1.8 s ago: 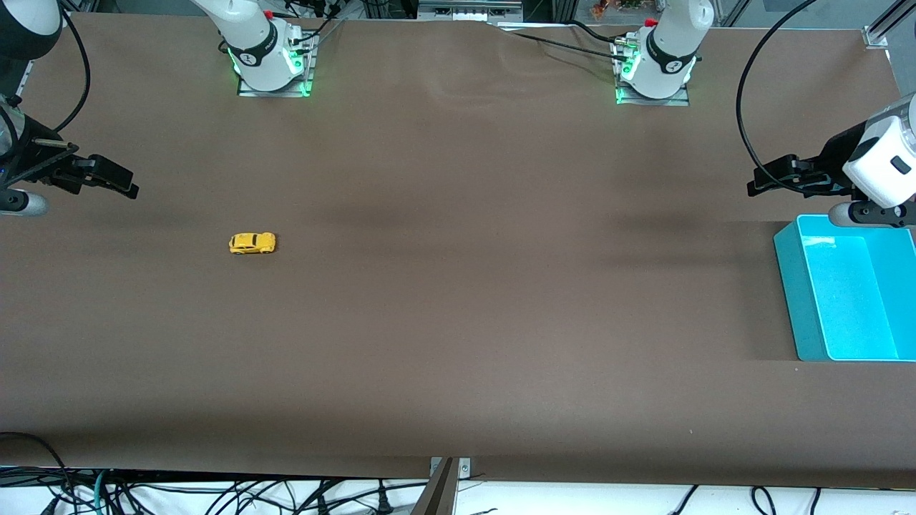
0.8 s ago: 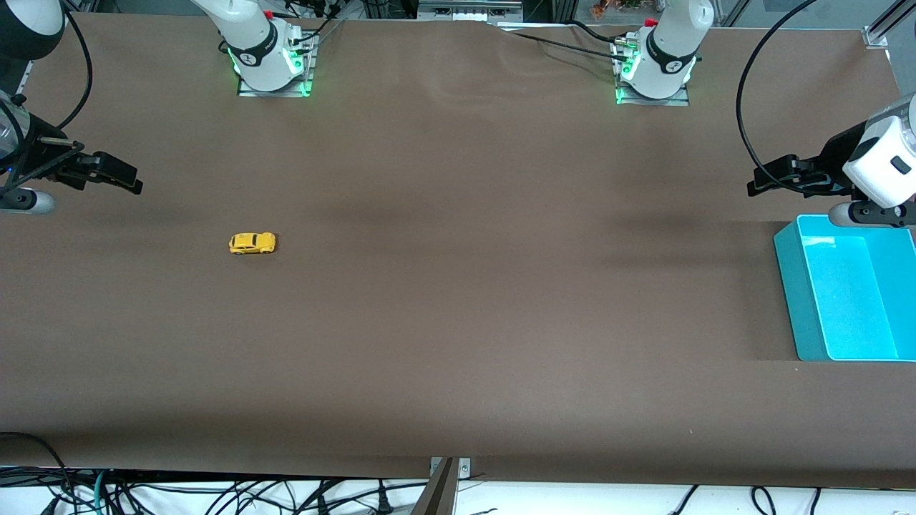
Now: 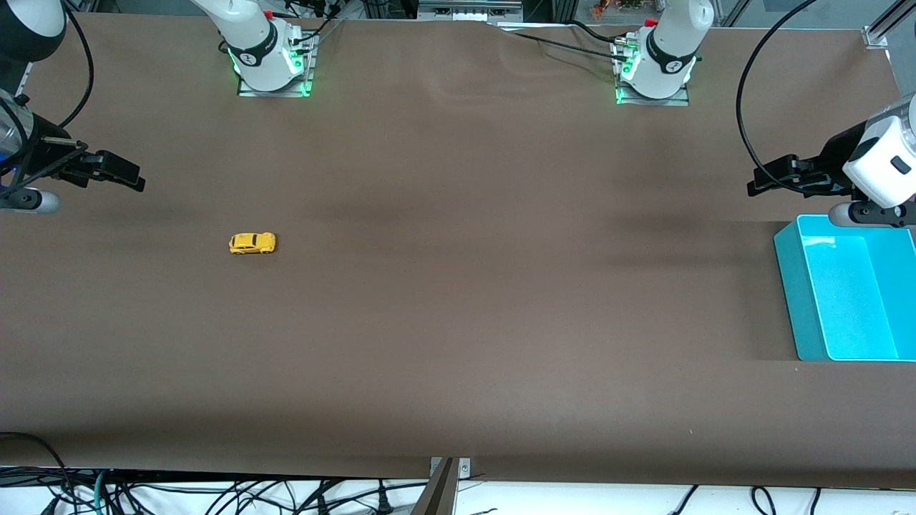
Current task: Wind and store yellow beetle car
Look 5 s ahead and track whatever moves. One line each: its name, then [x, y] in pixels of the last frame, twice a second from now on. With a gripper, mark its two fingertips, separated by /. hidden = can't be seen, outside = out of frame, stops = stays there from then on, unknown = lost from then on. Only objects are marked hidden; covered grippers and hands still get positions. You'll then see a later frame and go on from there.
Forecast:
yellow beetle toy car: [252, 243] [252, 243] [252, 243] [252, 243] [252, 243] [252, 243] [252, 243] [253, 242] [254, 240] [244, 240] [213, 238]
robot's left gripper: [751, 189]/[802, 191] [751, 189]/[802, 191] [751, 189]/[802, 191] [751, 189]/[802, 191] [751, 190]/[802, 192] [739, 186]/[790, 198] [733, 173]/[777, 201] [738, 176]/[773, 214] [722, 186]/[746, 230] [717, 199]/[736, 245] [709, 203]/[727, 247]
robot's right gripper: [89, 182]/[140, 186] [91, 182]/[142, 186] [95, 181]/[145, 185] [128, 192]/[174, 185] [164, 217]/[201, 194] [205, 248]/[224, 213] [236, 254]/[244, 219] [246, 252]/[251, 224] [249, 248]/[251, 232] [242, 248]/[244, 231] [191, 246]/[193, 230]

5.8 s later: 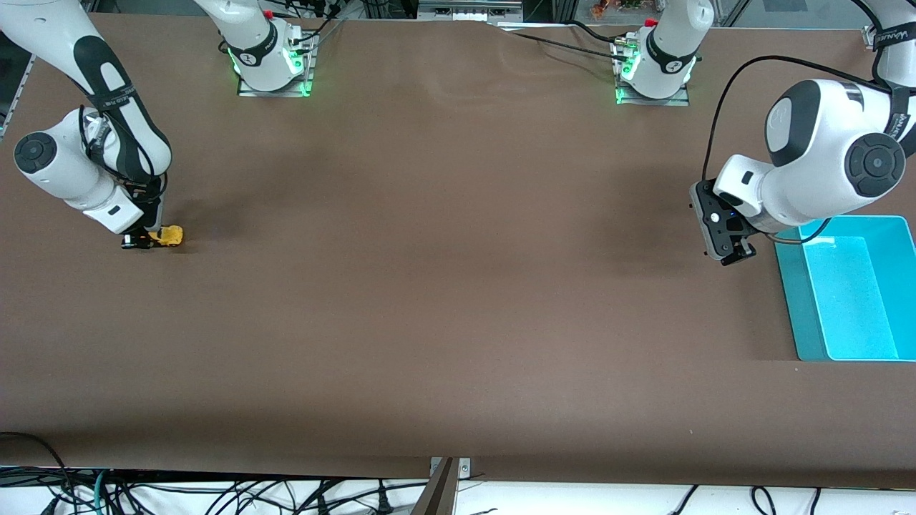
yellow beetle toy car: [160, 236] [162, 230] [198, 234] [326, 266] [474, 300] [690, 343] [777, 365] stops
robot's left gripper: [696, 208]/[709, 251] [696, 208]/[709, 251] [696, 208]/[709, 251] [696, 208]/[708, 251] [711, 215]/[720, 258] [724, 243]/[731, 285] [749, 278]/[756, 319] [777, 313]/[789, 355] [782, 322]/[797, 362] [781, 335]/[798, 375] [776, 335]/[793, 373]
robot's right gripper: [156, 244]/[159, 228] [154, 244]/[157, 228] [158, 238]/[161, 205] [149, 250]/[152, 214] [132, 271]/[147, 232] [135, 277]/[155, 237] [143, 276]/[163, 235] [128, 264]/[160, 228] [113, 217]/[161, 198] [80, 169]/[133, 172] [74, 172]/[128, 176]

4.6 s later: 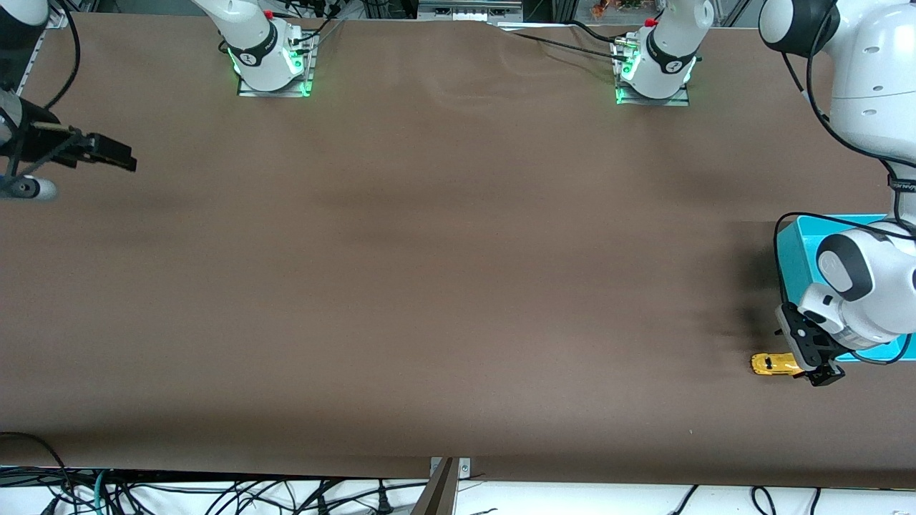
yellow beetle toy car: [777, 365] [777, 365] [777, 365] [775, 365] [773, 365] [786, 353] [827, 318] [860, 291] [853, 278] [832, 275] [827, 273]
robot's left gripper: [780, 335]/[797, 375] [776, 335]/[793, 374] [771, 335]/[788, 373] [769, 340]/[784, 373] [773, 353]/[781, 371] [781, 347]/[789, 367] [829, 305]/[835, 326] [876, 279]/[878, 299] [850, 270]/[853, 288] [832, 268]/[834, 285] [823, 267]/[826, 284]
robot's right gripper: [78, 161]/[131, 165] [73, 172]/[128, 176] [71, 172]/[124, 176] [66, 175]/[116, 181] [64, 175]/[114, 181] [62, 175]/[113, 181] [56, 174]/[108, 181] stops

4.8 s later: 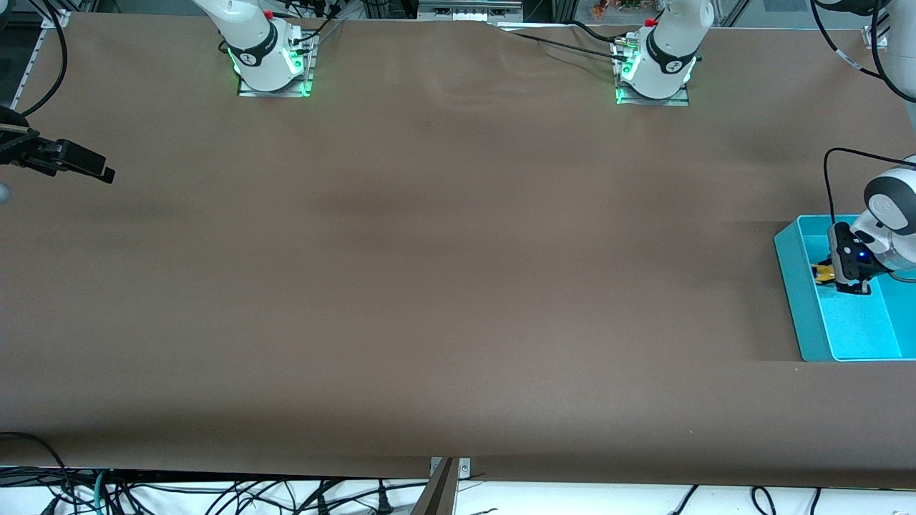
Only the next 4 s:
robot's left gripper: [823, 267]/[826, 284] [822, 263]/[827, 289] [846, 252]/[858, 293] [840, 231]/[876, 271] [788, 205]/[839, 222] [774, 184]/[822, 185] [758, 177]/[805, 177] [742, 176]/[792, 179] [742, 176]/[792, 179]

